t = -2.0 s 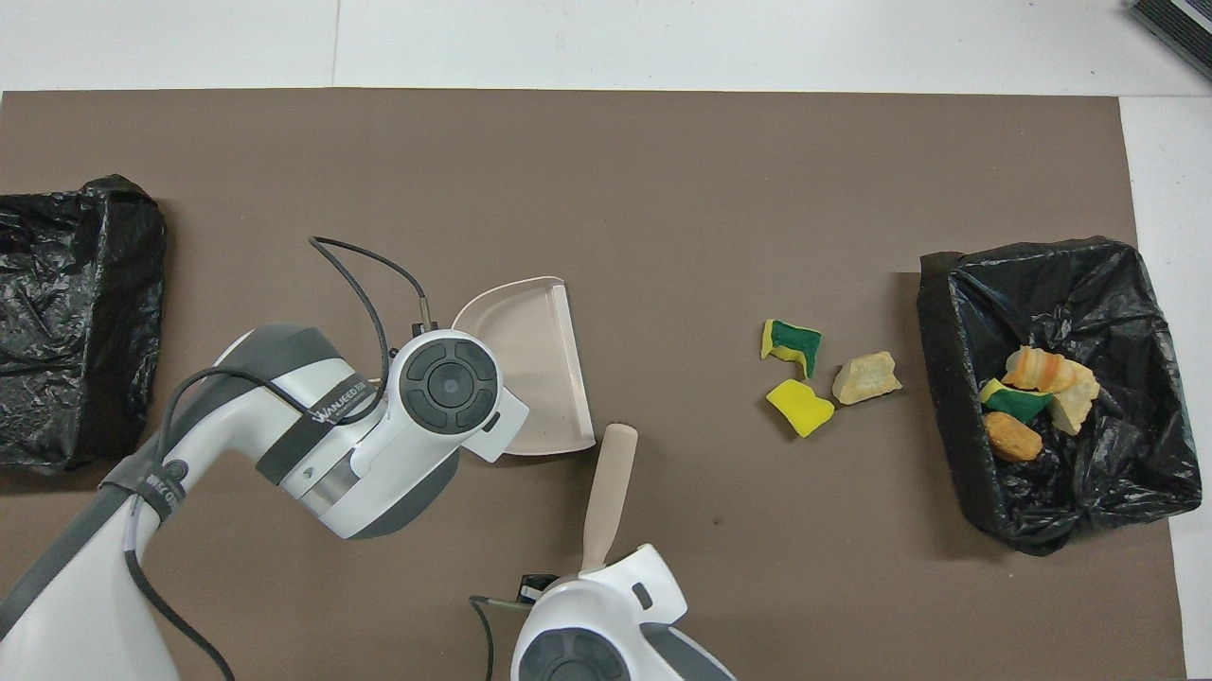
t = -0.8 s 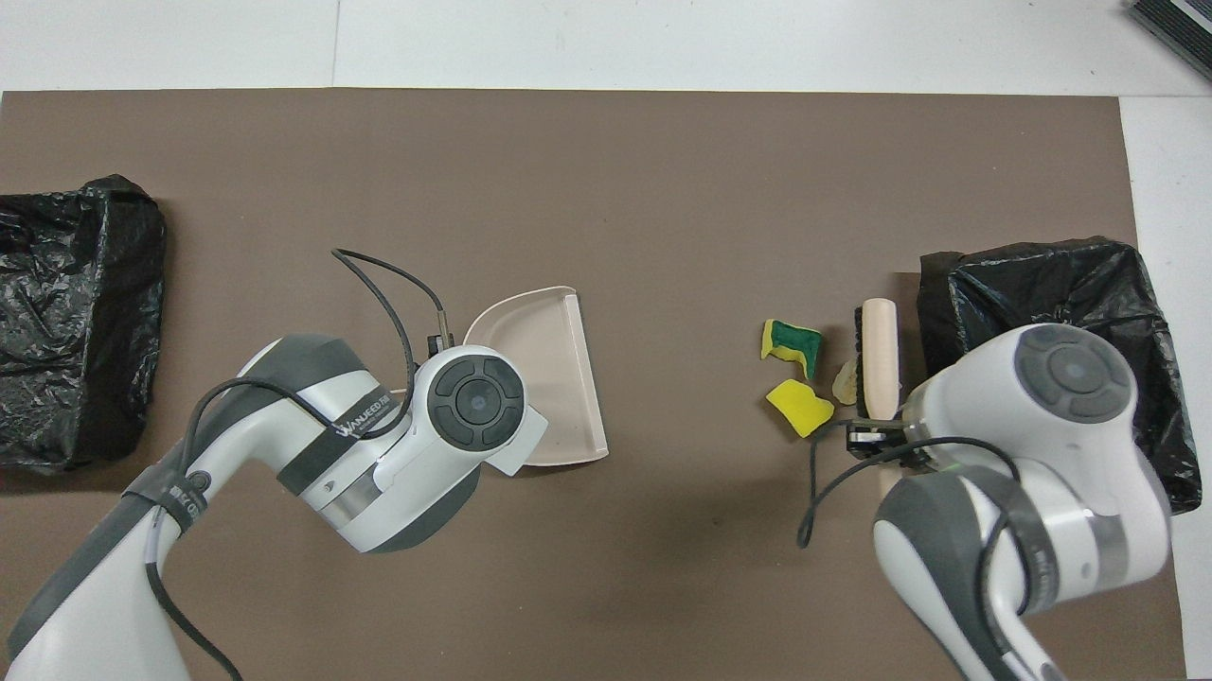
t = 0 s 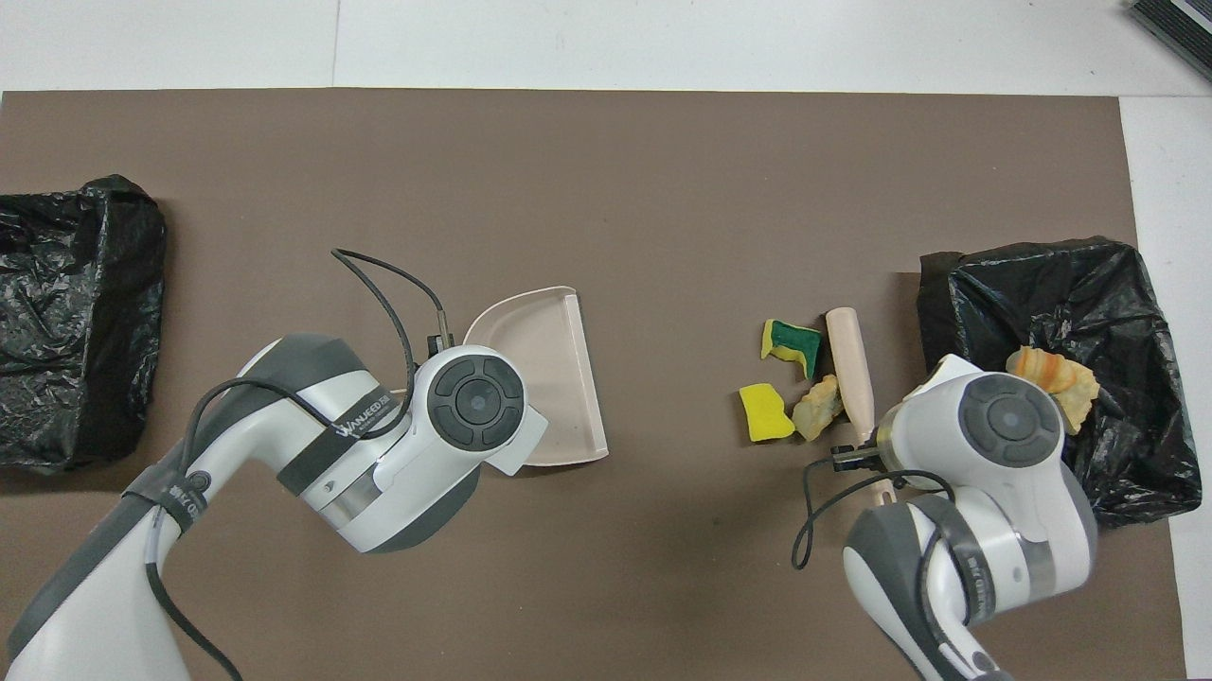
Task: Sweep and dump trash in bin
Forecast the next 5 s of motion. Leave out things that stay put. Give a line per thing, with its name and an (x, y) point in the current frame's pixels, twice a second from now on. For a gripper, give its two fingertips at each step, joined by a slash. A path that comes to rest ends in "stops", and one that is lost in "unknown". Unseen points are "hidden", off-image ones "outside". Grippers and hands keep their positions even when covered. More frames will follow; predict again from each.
beige dustpan: (517, 384) (517, 384) (517, 384) (515, 384) (504, 384) (486, 380) (427, 363) (317, 351) (25, 332) (2, 333) (2, 315)
beige hand brush: (862, 409) (810, 407) (718, 411) (616, 434) (607, 446) (648, 457) (653, 473) (608, 509) (525, 573) (518, 573) (516, 573)
green and yellow sponge piece: (792, 344) (752, 346) (669, 348) (559, 368) (507, 372) (479, 367) (423, 351) (316, 338) (27, 318) hidden hidden
yellow sponge piece: (765, 412) (731, 408) (649, 406) (549, 412) (505, 419) (478, 416) (415, 404) (306, 394) (15, 380) hidden hidden
tan food scrap: (818, 407) (774, 411) (688, 413) (583, 430) (556, 439) (535, 436) (478, 423) (369, 411) (62, 401) (0, 412) hidden
robot's left gripper: (442, 404)/(438, 381) (442, 405)/(438, 381) (441, 405)/(437, 382) (438, 407)/(434, 383) (424, 400)/(422, 376) (401, 390)/(401, 366) (303, 369)/(303, 343) (141, 361)/(137, 335) outside outside outside
robot's right gripper: (876, 454)/(857, 457) (779, 449)/(760, 451) (649, 478)/(631, 479) (588, 488)/(569, 491) (610, 508)/(591, 511) (689, 522)/(668, 527) (658, 544)/(638, 549) (562, 622)/(541, 626) (542, 629)/(522, 631) (539, 628)/(502, 631) (576, 571)/(497, 573)

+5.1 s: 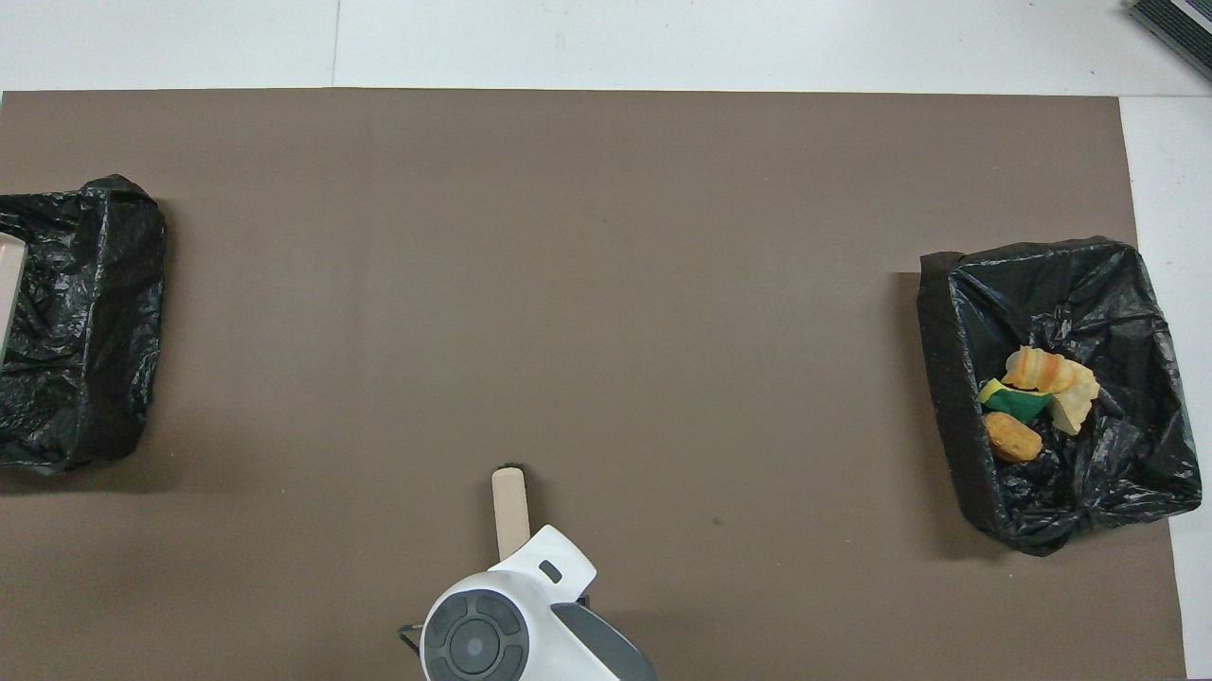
beige dustpan: (2, 312) hidden hidden hidden hidden hidden hidden (64, 327) (297, 336) (476, 326) (564, 313)
robot's left gripper: outside outside outside outside outside outside outside (14, 345)/(14, 310) (254, 390)/(239, 363) (453, 385)/(429, 372) (558, 385)/(534, 379)
robot's right gripper: (595, 552)/(514, 556) (729, 437)/(643, 451) (894, 336)/(809, 359) (1045, 280)/(957, 281) (1166, 323)/(1071, 314) (1157, 349)/(1058, 345) (1135, 346)/(1031, 347) (1150, 358)/(1047, 355) (1144, 359)/(1043, 356) stops

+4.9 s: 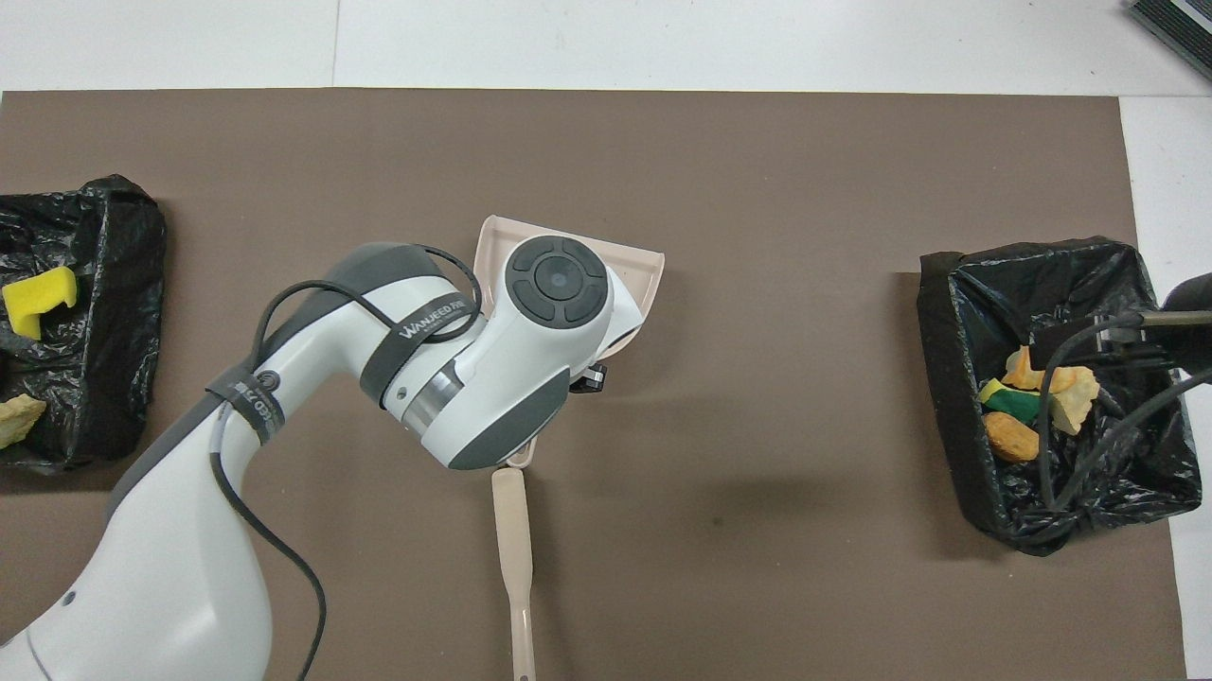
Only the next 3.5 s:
robot's left gripper: (550, 381)/(526, 375) (572, 379)/(548, 376) (563, 364)/(526, 357) (475, 360)/(396, 348) (331, 373)/(236, 373) (187, 355)/(82, 357) (69, 337)/outside (82, 329)/outside

